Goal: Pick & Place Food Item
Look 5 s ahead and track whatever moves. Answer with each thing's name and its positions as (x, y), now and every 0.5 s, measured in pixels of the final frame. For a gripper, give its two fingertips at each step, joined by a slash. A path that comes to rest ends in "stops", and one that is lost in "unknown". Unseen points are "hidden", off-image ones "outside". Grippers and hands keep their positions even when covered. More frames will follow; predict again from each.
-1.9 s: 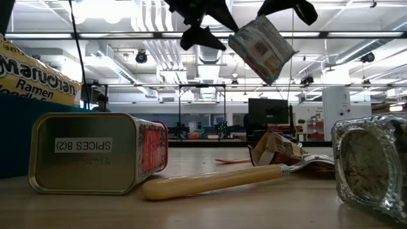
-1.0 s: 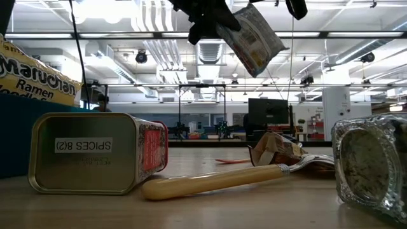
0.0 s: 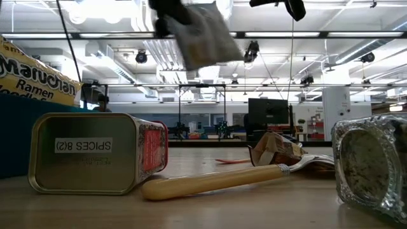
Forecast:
white snack packet: (205, 34) (81, 11) (16, 13) hidden hidden hidden hidden hidden hidden hidden hidden
robot's left gripper: (186, 26)/(186, 25) outside outside outside outside outside (39, 51)/(8, 15) (91, 50)/(75, 23) (122, 38)/(113, 6) (151, 21)/outside (150, 21)/outside
robot's right gripper: (250, 4)/(250, 4) (251, 9)/(251, 9) (251, 9)/(251, 10) (251, 8)/(251, 8) (261, 20)/(261, 20) (268, 44)/(270, 47) (304, 65)/(313, 75) outside outside outside outside

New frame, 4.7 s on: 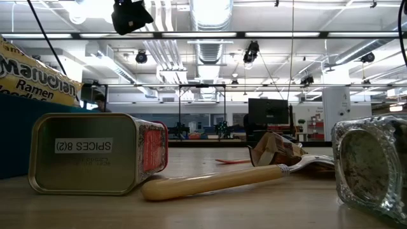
small wrapped snack: hidden hidden hidden hidden hidden (392, 13) (334, 8) (277, 4) (227, 0) hidden hidden
robot's left gripper: (150, 21)/outside (151, 22)/outside (150, 22)/outside (150, 22)/outside (161, 20)/outside outside outside outside outside outside outside
robot's right gripper: outside outside outside outside outside outside outside outside/(251, 0) outside outside outside

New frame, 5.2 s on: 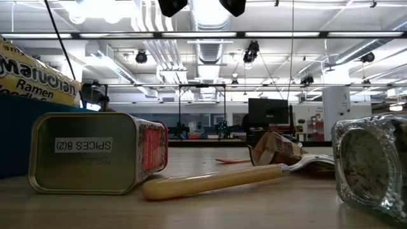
small wrapped snack: hidden hidden (205, 0) hidden (135, 51) (126, 67) (112, 94) (105, 109) (109, 107) hidden hidden
robot's left gripper: outside outside outside outside (158, 27)/(153, 10) (101, 82)/(110, 75) (100, 104)/(109, 101) (104, 110)/(111, 107) (107, 108)/(116, 103) (109, 122)/(112, 120) (116, 130)/(120, 129)
robot's right gripper: outside outside outside outside outside/(201, 8) outside/(210, 19) outside/(213, 18) outside/(215, 18) stops

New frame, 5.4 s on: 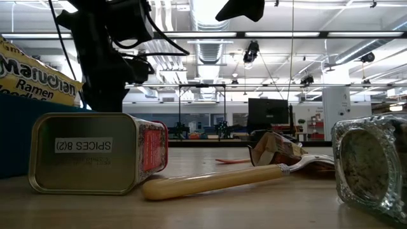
orange taco seasoning packet: (284, 153) (284, 153) (284, 153) (284, 153) (284, 153) (284, 153) (286, 152) (286, 148) (287, 141) (264, 48) hidden
robot's left gripper: (115, 133)/(119, 133) (111, 134)/(117, 134) (111, 109)/(117, 102) (131, 83)/(137, 70) (137, 78)/(143, 60) (126, 84)/(129, 69) (124, 83)/(127, 67) (124, 83)/(126, 68) (123, 83)/(124, 68) (124, 83)/(128, 67) (179, 20)/outside
robot's right gripper: outside/(218, 19) outside/(219, 20) (241, 12)/(248, 40) (305, 18)/(293, 56) (280, 47)/(272, 76) (278, 100)/(261, 112) (292, 142)/(265, 143) (287, 174)/(262, 166) (277, 169)/(265, 165) (253, 94)/(253, 97) outside

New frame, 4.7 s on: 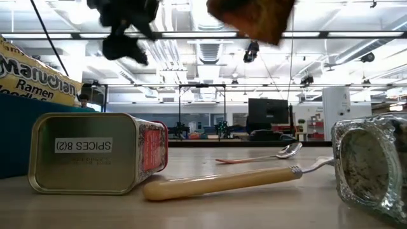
robot's left gripper: (147, 64)/(154, 41) outside outside outside outside outside outside outside outside outside outside
robot's right gripper: (223, 25)/(224, 31) outside outside outside outside outside outside outside outside outside outside

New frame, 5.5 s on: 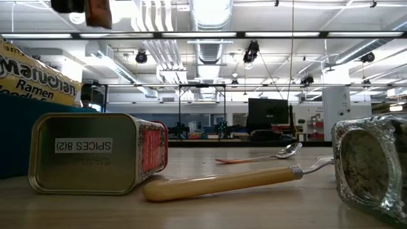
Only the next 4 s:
orange taco seasoning packet: (97, 2) (98, 37) (91, 71) (89, 88) (92, 97) (94, 106) (95, 111) (95, 115) (94, 120)
robot's left gripper: outside (80, 23)/(80, 23) (81, 53)/(81, 53) (71, 74)/(71, 74) (70, 88)/(70, 88) (96, 94)/(96, 94) (95, 99)/(95, 99) (99, 101)/(99, 101) (99, 108)/(99, 108)

